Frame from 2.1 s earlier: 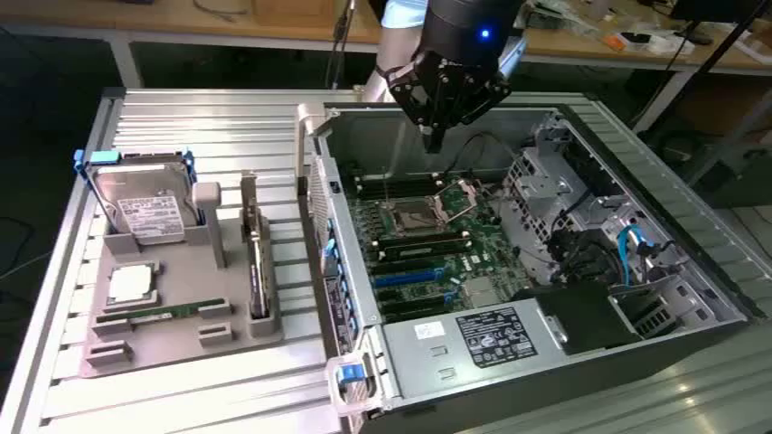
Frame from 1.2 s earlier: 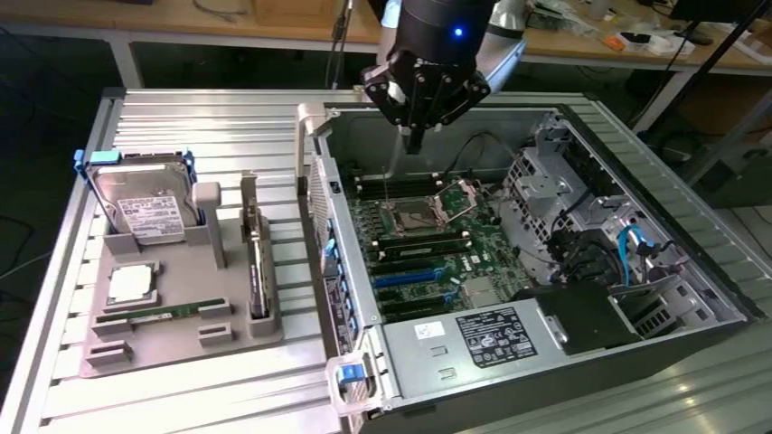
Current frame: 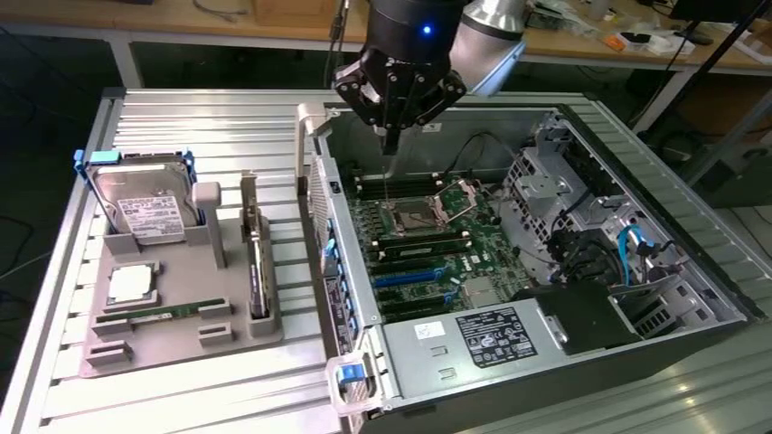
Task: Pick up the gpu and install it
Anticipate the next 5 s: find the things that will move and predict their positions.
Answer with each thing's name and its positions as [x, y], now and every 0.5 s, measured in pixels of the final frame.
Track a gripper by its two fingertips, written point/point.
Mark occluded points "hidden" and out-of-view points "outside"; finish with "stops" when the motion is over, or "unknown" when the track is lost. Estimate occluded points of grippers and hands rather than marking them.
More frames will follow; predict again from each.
gripper: [386, 145]/[385, 145] [371, 146]/[371, 146] [352, 147]/[352, 147] [323, 149]/[323, 149] [301, 151]/[301, 151] [273, 153]/[273, 153] [248, 155]/[248, 155] [226, 157]/[225, 157] [216, 158]/[215, 158] stops

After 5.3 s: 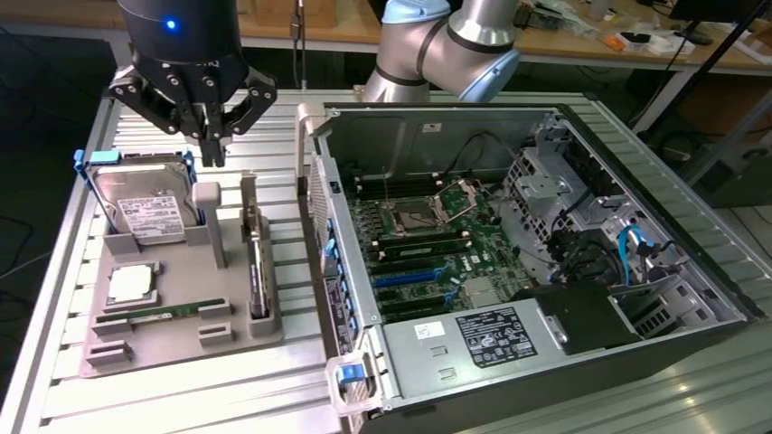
gripper: [216, 158]/[215, 158] [228, 158]/[203, 158] [238, 156]/[192, 157] [239, 159]/[191, 160] [239, 165]/[191, 166] [241, 175]/[193, 176] [242, 189]/[195, 191] [246, 200]/[199, 202] [260, 207]/[215, 209] [262, 215]/[218, 217] [266, 221]/[223, 224]

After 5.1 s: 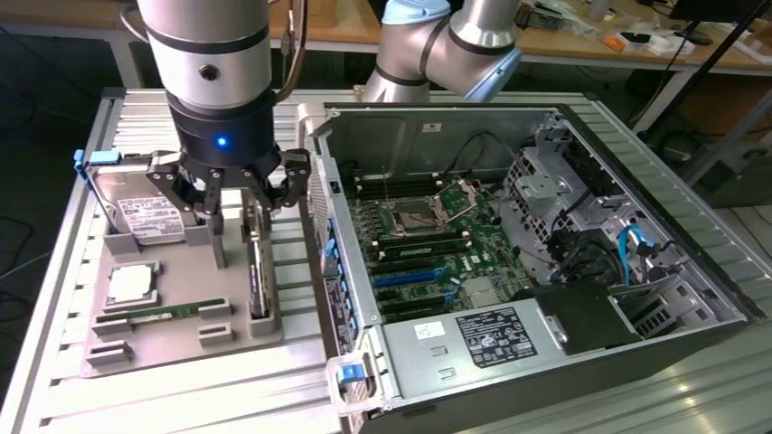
gripper: [266, 222]/[223, 225] [268, 227]/[225, 231] [272, 237]/[230, 241] [274, 243]/[233, 247] [276, 248]/[236, 252] [275, 255]/[236, 258] [273, 261]/[234, 264] [273, 265]/[235, 269] [273, 265]/[235, 269] [266, 267]/[243, 269] [262, 267]/[247, 269]

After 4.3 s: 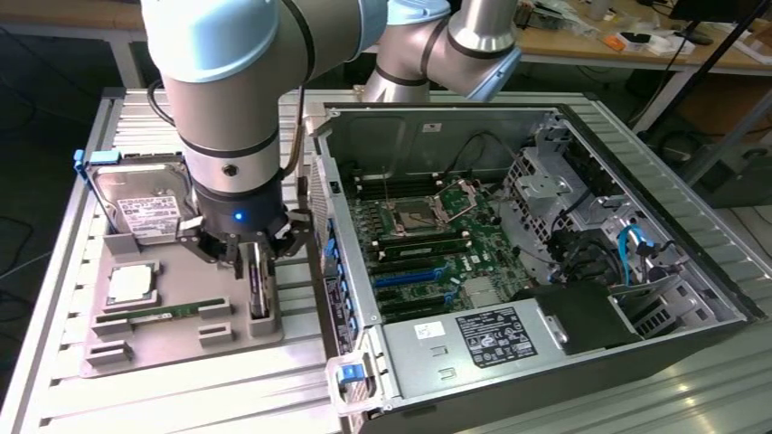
graphics card: [256, 262] [256, 262] [256, 262] [255, 261] [254, 258] [252, 253] [251, 247] [249, 240] [247, 231] [245, 223] [244, 214]
gripper: [271, 266]/[238, 269] [262, 267]/[247, 269] [262, 267]/[247, 269] [262, 267]/[247, 268] [262, 264]/[247, 265] [261, 258]/[246, 259] [260, 251]/[244, 252] [259, 244]/[243, 246] [259, 237]/[242, 238] [258, 228]/[240, 229] [256, 218]/[239, 219]

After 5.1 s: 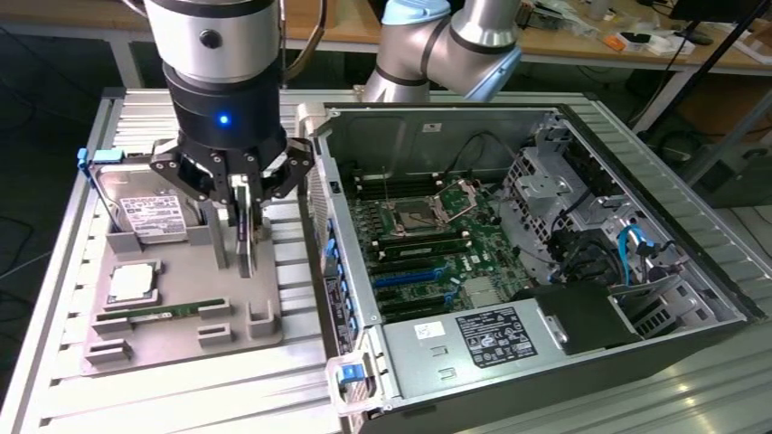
graphics card: [244, 212] [241, 202] [242, 196] [247, 192] [254, 189] [262, 182] [270, 172] [278, 162] [288, 155] [305, 155] [326, 155]
gripper: [256, 216]/[238, 217] [255, 206]/[237, 207] [256, 199]/[238, 200] [260, 195]/[241, 196] [266, 192]/[248, 193] [271, 189]/[252, 190] [273, 171]/[254, 172] [284, 160]/[264, 160] [298, 157]/[278, 157] [314, 155]/[295, 156] [334, 153]/[316, 154]

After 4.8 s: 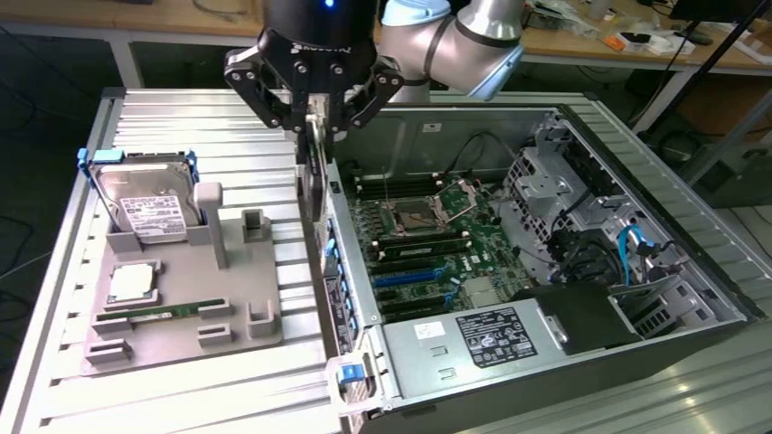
graphics card: [316, 156] [340, 155] [361, 154] [376, 153] [392, 152] [408, 151] [423, 151] [442, 149] [458, 148] [470, 147] [475, 147]
gripper: [328, 154]/[309, 154] [345, 152]/[327, 153] [368, 151]/[350, 151] [383, 149]/[365, 150] [401, 148]/[383, 149] [418, 147]/[401, 148] [434, 146]/[418, 146] [453, 145]/[438, 145] [471, 144]/[456, 144] [484, 143]/[469, 143] [492, 142]/[477, 143]

